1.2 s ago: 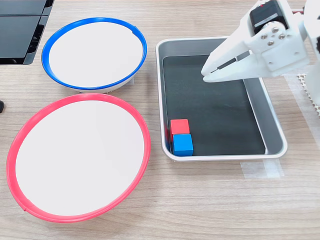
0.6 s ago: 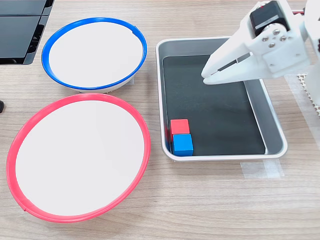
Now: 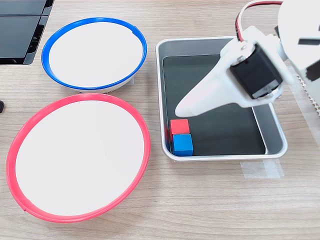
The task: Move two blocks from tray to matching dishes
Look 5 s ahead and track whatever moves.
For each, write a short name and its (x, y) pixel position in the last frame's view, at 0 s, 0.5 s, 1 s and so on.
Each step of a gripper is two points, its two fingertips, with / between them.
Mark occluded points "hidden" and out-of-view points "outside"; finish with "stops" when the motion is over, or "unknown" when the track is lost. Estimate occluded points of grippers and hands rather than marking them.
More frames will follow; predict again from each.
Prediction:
red block: (179, 130) (179, 130) (195, 128) (201, 127) (200, 126) (198, 110) (125, 152) (83, 149) (77, 146) stops
gripper: (169, 121)/(169, 121) (164, 133)/(164, 133) (180, 126)/(180, 126) (212, 83)/(213, 89) (202, 112)/(205, 126) (197, 112)/(197, 114) (121, 136)/(119, 138) (122, 145)/(117, 151) (189, 111)/(189, 111) (202, 125)/(191, 134) (190, 126)/(177, 133)

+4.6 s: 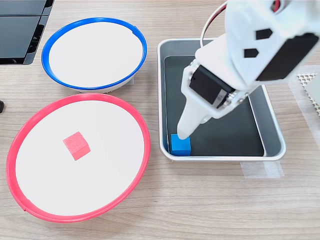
blue block: (181, 145) (181, 145) (191, 145) (215, 141) (220, 140) (220, 139) (180, 115) (131, 85) (91, 61) stops
gripper: (199, 125)/(187, 133) (190, 129)/(177, 136) (196, 132)/(186, 141) (211, 118)/(201, 127) (206, 123)/(198, 133) (222, 134)/(217, 145) (182, 94)/(181, 96) (112, 64)/(106, 65) (112, 31)/(112, 30) (180, 76)/(180, 75) (190, 84)/(189, 83)

